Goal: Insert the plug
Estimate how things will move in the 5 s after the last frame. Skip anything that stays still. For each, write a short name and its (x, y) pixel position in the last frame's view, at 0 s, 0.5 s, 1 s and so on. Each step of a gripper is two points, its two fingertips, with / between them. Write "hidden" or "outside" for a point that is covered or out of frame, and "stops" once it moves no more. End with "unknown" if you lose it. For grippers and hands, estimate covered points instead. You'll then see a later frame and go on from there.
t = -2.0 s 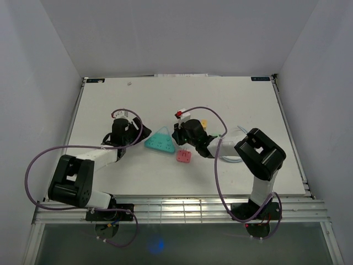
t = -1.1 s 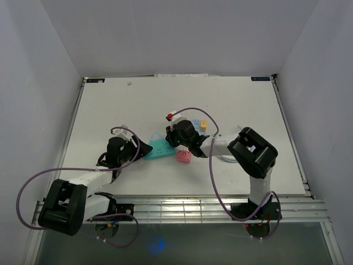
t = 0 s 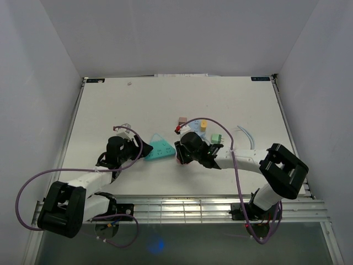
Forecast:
brown plug adapter: (183, 121) (183, 121) (183, 121) hidden hidden hidden hidden hidden (169, 150) (168, 154) hidden
robot's left gripper: (143, 149)/(152, 147) (144, 149)/(153, 147) (145, 148)/(154, 147) (144, 147)/(153, 146) (142, 145)/(152, 144) (141, 146)/(152, 144) (141, 145)/(152, 144) (141, 144)/(152, 143) (147, 145)/(157, 147) (156, 153)/(165, 155) (158, 154)/(166, 156)
robot's right gripper: (177, 157)/(182, 154) (173, 155)/(177, 153) (169, 149)/(173, 147) (174, 136)/(184, 133) (176, 120)/(187, 117) (178, 121)/(188, 118) (178, 124)/(186, 122) (180, 134)/(188, 130) (169, 152)/(175, 145) (166, 156)/(171, 148) (164, 162)/(168, 154)

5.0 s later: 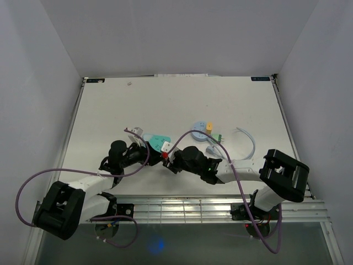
brown plug adapter: hidden hidden hidden hidden hidden hidden hidden (169, 151) (175, 136) (182, 126) (189, 120)
robot's left gripper: (158, 154)/(166, 156) (162, 155)/(166, 156) (164, 155)/(166, 156) (164, 154)/(166, 155) (164, 155)/(168, 157) (165, 156)/(167, 157) (167, 157)/(168, 158) (165, 148)/(167, 149) (170, 130)/(173, 130) (178, 124)/(182, 124) (187, 113)/(191, 113)
robot's right gripper: (164, 163)/(168, 154) (163, 165)/(167, 156) (164, 164)/(168, 155) (164, 163)/(168, 154) (164, 163)/(169, 154) (165, 163)/(169, 154) (163, 166)/(171, 149) (173, 158)/(185, 142) (207, 133)/(207, 132) (227, 139)/(228, 139) (226, 139)/(226, 139)

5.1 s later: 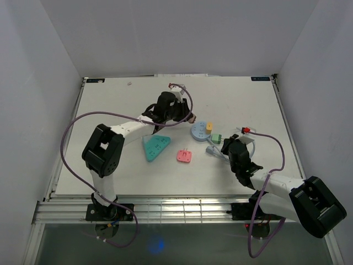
brown plug adapter: (191, 118) (194, 125) (192, 125) (192, 126) (192, 126) hidden hidden hidden hidden hidden hidden
round blue power socket: (201, 131) (201, 131) (201, 131) (201, 131) (201, 131) (201, 131) (201, 131) (201, 131) (202, 131) (206, 129) (208, 128)
robot's left gripper: (188, 115)/(192, 115) (191, 120)/(195, 121) (188, 119)/(193, 120) (189, 120)/(194, 121) (190, 121)/(194, 122) (192, 123)/(197, 124) (192, 121)/(196, 122) (192, 121)/(197, 122) (194, 121)/(199, 123) (199, 119)/(204, 121) (202, 119)/(206, 121)

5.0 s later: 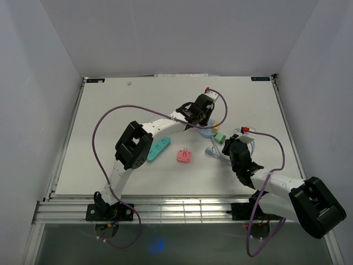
round blue power socket: (208, 128) (208, 128) (208, 128) (208, 127) (208, 127) (207, 128) (205, 130) (204, 134) (200, 142) stops
yellow plug adapter: (216, 126) (216, 126) (216, 126) (217, 126) (217, 126) (215, 125) (213, 128) (212, 131) (208, 138) (206, 139) (205, 139)
robot's left gripper: (202, 119)/(206, 121) (202, 120)/(206, 122) (202, 119)/(206, 122) (203, 120)/(207, 122) (202, 120)/(206, 123) (200, 120)/(204, 123) (196, 122)/(202, 125) (187, 128)/(201, 134) (183, 136)/(197, 142) (182, 132)/(197, 138) (178, 126)/(193, 131)
robot's right gripper: (227, 140)/(227, 140) (227, 140)/(228, 140) (227, 140)/(227, 140) (226, 140)/(227, 140) (227, 140)/(227, 140) (225, 140)/(227, 140) (218, 137)/(230, 140) (217, 137)/(231, 141) (217, 137)/(231, 140) (214, 134)/(227, 138) (213, 135)/(225, 138)

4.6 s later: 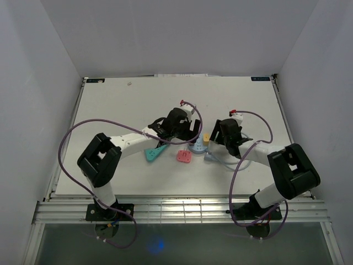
green plug adapter: hidden hidden hidden (209, 130) (198, 130) (189, 134) (188, 138) (187, 140) stops
robot's left gripper: (183, 130)/(198, 136) (177, 126)/(193, 131) (184, 130)/(198, 137) (186, 133)/(198, 143) (187, 133)/(198, 142) (186, 133)/(197, 142) (187, 135)/(195, 149) (189, 138)/(194, 150) (190, 140)/(194, 148) stops
robot's right gripper: (213, 134)/(226, 138) (213, 135)/(226, 138) (214, 131)/(226, 135) (206, 129)/(216, 132) (196, 127)/(204, 132) (187, 132)/(194, 137) (185, 136)/(191, 141) (185, 139)/(190, 144) (185, 140)/(190, 145) (185, 138)/(192, 144) (186, 135)/(193, 140)

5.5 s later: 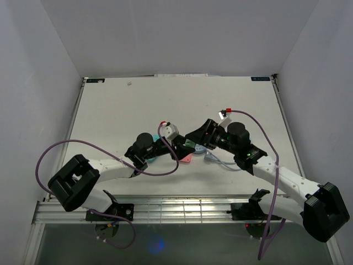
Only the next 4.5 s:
robot's left gripper: (192, 141)/(195, 149) (190, 139)/(195, 147) (189, 138)/(194, 145) (188, 135)/(196, 150) (187, 134)/(196, 148) (186, 134)/(195, 147) (186, 135)/(194, 147) (186, 136)/(193, 145) (188, 138)/(191, 142) (187, 137)/(190, 141)
robot's right gripper: (186, 135)/(194, 139) (186, 137)/(193, 141) (187, 137)/(192, 140) (194, 137)/(197, 141) (195, 136)/(199, 140) (191, 139)/(195, 143) (190, 138)/(195, 141) (187, 138)/(192, 142) (187, 137)/(192, 141) (192, 130)/(205, 134)

